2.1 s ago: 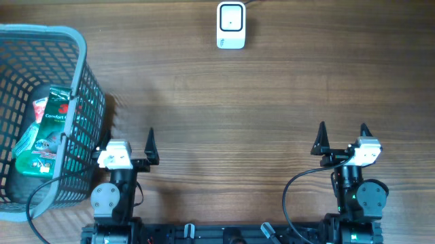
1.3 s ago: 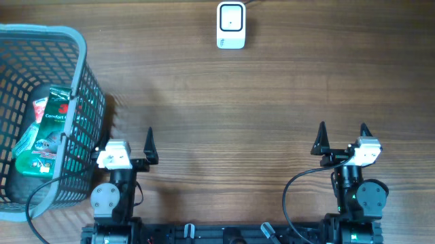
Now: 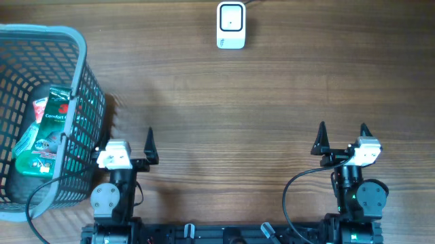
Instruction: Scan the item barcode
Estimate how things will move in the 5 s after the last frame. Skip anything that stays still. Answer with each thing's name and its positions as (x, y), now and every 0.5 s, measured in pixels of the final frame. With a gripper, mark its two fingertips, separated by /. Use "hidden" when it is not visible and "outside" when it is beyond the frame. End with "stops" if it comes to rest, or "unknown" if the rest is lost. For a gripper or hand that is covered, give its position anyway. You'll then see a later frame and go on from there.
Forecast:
large green glove package: (52, 131) (52, 131) (52, 131) (52, 131) (52, 131) (52, 131) (52, 131) (52, 131) (52, 127) (42, 107) (49, 91)
robot's left gripper: (111, 129)/(148, 128) (128, 126)/(163, 133) (139, 126)/(173, 138) (133, 122)/(170, 137) (87, 93)/(134, 94) (21, 124)/(51, 88) (17, 173)/(12, 131) (42, 177)/(43, 139) (65, 174)/(65, 142) (66, 127)/(66, 127) (46, 67)/(46, 67)

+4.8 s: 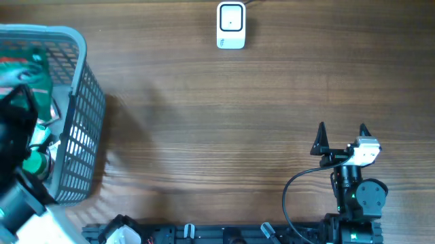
large green glove package: (24, 84) (87, 101) (149, 117) (190, 94) (187, 105) (198, 110) (179, 123) stops
robot's left gripper: (23, 87)/(23, 87) (151, 100)/(151, 100) (157, 115)/(157, 115) (196, 113)/(196, 113) (189, 123)/(189, 123) (221, 130)/(221, 130) (215, 127)/(242, 134) (34, 97)/(71, 60) (23, 157)/(32, 113) (36, 161)/(45, 120) (28, 161)/(33, 119)

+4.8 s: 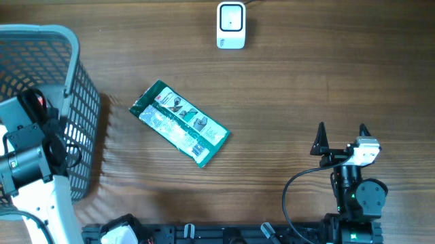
jar with green lid: hidden hidden hidden (37, 165) (36, 166) (33, 160) (30, 151) hidden hidden (245, 118) (245, 118)
robot's left gripper: (32, 161)/(38, 119) (20, 163)/(26, 121) (11, 163)/(14, 121) (25, 163)/(30, 121) (27, 174)/(24, 137) (40, 186)/(39, 152) (44, 181)/(43, 162) (30, 83)/(28, 58) (239, 116)/(260, 114) (233, 120)/(260, 120) (170, 71)/(215, 58)

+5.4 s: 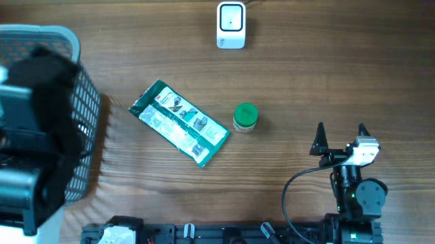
small white sachet: hidden hidden hidden hidden (51, 106) (124, 112) (198, 118) (217, 120) stops
robot's left gripper: (8, 95)/(40, 49) (36, 141)/(33, 105) (69, 155)/(61, 129) (68, 150)/(66, 140) (4, 117)/(0, 107) (120, 97)/(123, 88) (207, 116)/(215, 111) (176, 83)/(210, 65) outside (20, 160)/(2, 127) (39, 164)/(22, 135)

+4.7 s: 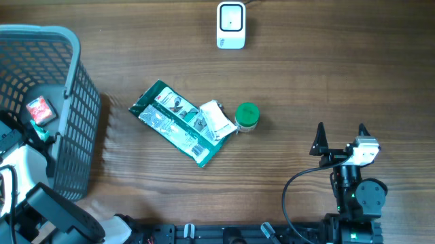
teal wipes packet: (30, 142) (32, 139) (60, 89) (174, 77) (263, 119) (273, 137) stops
small red packet: (41, 110) (41, 110) hidden (50, 100) (50, 100) (50, 100) (50, 100) (50, 100) (50, 100) (50, 100) (31, 84)
robot's left gripper: (40, 168)/(23, 138) (29, 149)/(29, 149) outside (189, 77)/(189, 77) (285, 127)/(285, 127) (265, 137)/(284, 138) (213, 94)/(251, 90) outside (7, 93)/(34, 68) (28, 107)/(59, 93) (44, 106)/(61, 99)

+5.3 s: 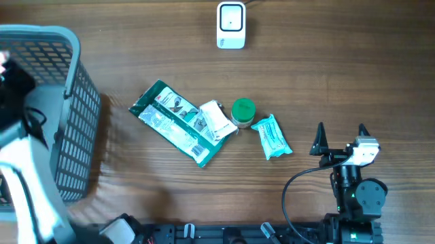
small red packet: (2, 60) (253, 94) (268, 113) (283, 132) (292, 143) (292, 143) (292, 143) (292, 143) (294, 143) stops
robot's left gripper: outside/(11, 63) (244, 90)/(257, 101) (284, 134)/(299, 151) (269, 129)/(291, 153) (125, 12)/(189, 16) outside/(44, 60) outside/(41, 231) outside/(62, 218) (90, 144)/(137, 150) (129, 142)/(163, 143) (132, 151)/(165, 151)
robot's right gripper: (321, 123)/(359, 124) (321, 123)/(359, 124) (321, 123)/(359, 124) (321, 123)/(359, 124) (321, 123)/(359, 124) (321, 123)/(359, 124) (321, 123)/(359, 124) (298, 126)/(318, 123) (244, 84)/(277, 83) (229, 100)/(259, 106) (225, 116)/(247, 120)

